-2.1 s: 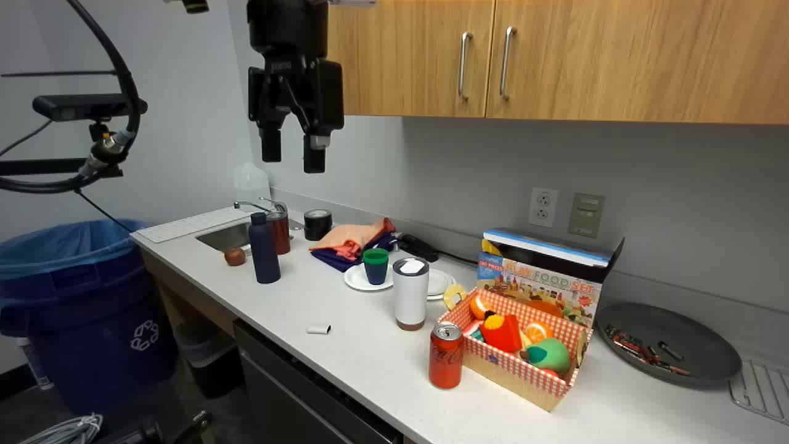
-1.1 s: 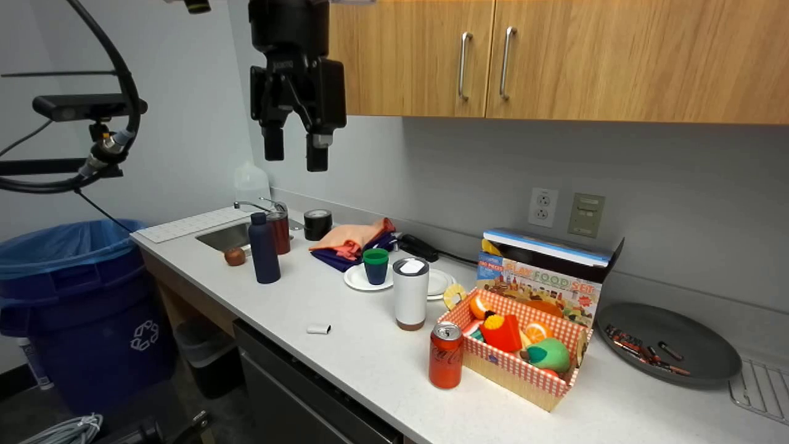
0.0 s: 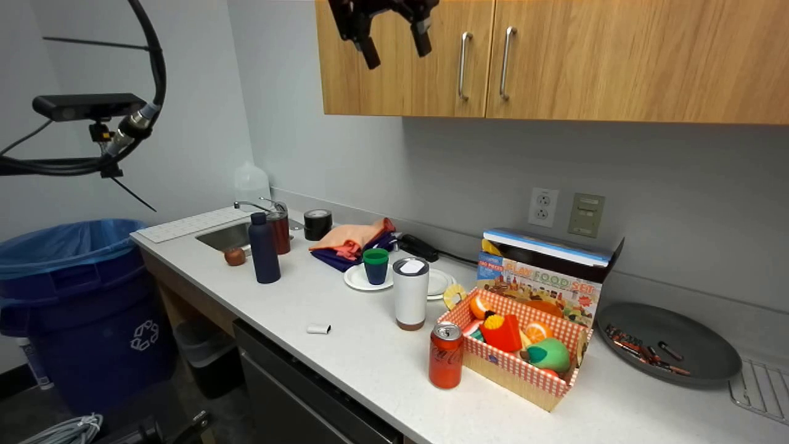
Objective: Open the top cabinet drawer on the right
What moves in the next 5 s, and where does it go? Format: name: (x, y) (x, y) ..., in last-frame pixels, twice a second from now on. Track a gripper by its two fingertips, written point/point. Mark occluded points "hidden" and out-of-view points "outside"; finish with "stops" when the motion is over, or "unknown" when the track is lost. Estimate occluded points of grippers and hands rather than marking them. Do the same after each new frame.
black robot gripper: (374, 65)/(424, 53) (421, 57)/(472, 34) (426, 54)/(478, 30) (443, 47)/(494, 24) (464, 49)/(509, 30) (485, 51)/(523, 36) (502, 52)/(529, 42) (508, 52)/(516, 47) (508, 51)/(516, 46) (505, 48)/(518, 39) (505, 42)/(545, 24)

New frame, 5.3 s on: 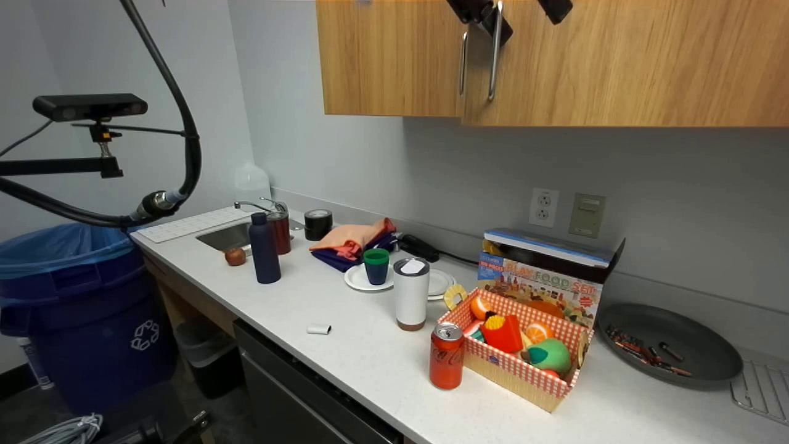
black robot gripper: (504, 38)/(563, 15) (505, 37)/(558, 17) (505, 36)/(553, 18) (506, 34)/(550, 17) (507, 33)/(548, 16) (506, 33)/(545, 15) (508, 37)/(546, 22) (515, 85)/(548, 86) (523, 133)/(550, 149) outside outside

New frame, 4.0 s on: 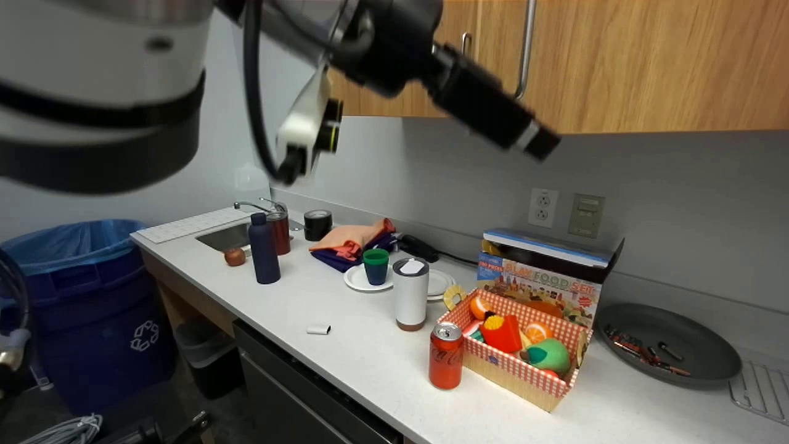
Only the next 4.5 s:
black robot gripper: (523, 133)/(550, 149) outside outside outside outside outside (447, 252)/(465, 257) (427, 203)/(444, 206) (402, 151)/(421, 153) (380, 103)/(402, 101)

